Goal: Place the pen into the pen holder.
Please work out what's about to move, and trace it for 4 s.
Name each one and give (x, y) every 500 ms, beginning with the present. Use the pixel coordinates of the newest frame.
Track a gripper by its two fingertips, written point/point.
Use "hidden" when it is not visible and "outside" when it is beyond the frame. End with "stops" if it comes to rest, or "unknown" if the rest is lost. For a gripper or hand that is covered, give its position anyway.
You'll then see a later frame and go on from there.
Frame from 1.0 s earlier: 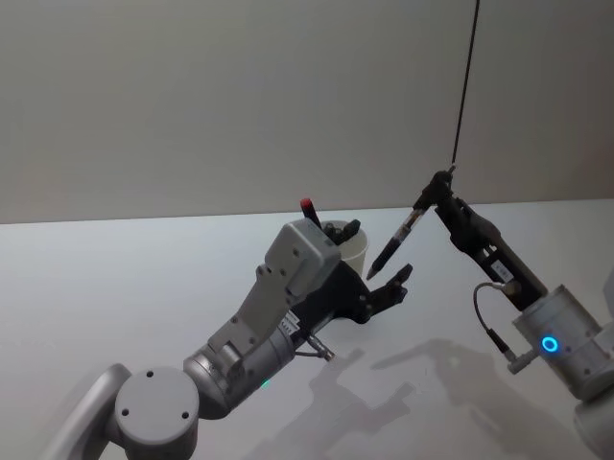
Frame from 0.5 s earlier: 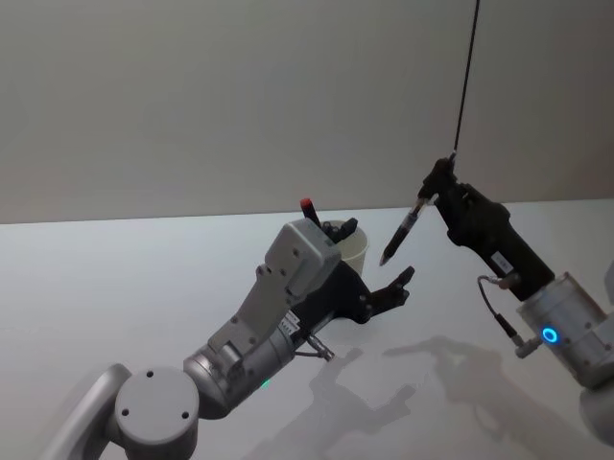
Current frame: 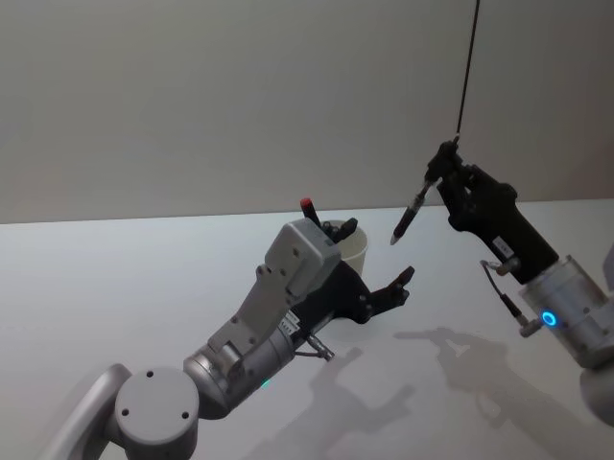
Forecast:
black ballpoint pen: (424, 191) (421, 184) (409, 181) (392, 185) (376, 190) (352, 223) (341, 243) stops
robot's right gripper: (437, 158)/(443, 156) (437, 150)/(442, 148) (422, 150)/(427, 148) (401, 154)/(406, 152) (383, 162)/(388, 160) (365, 165)/(378, 159) (354, 167)/(384, 153) (363, 175)/(401, 157) (382, 184)/(423, 163)

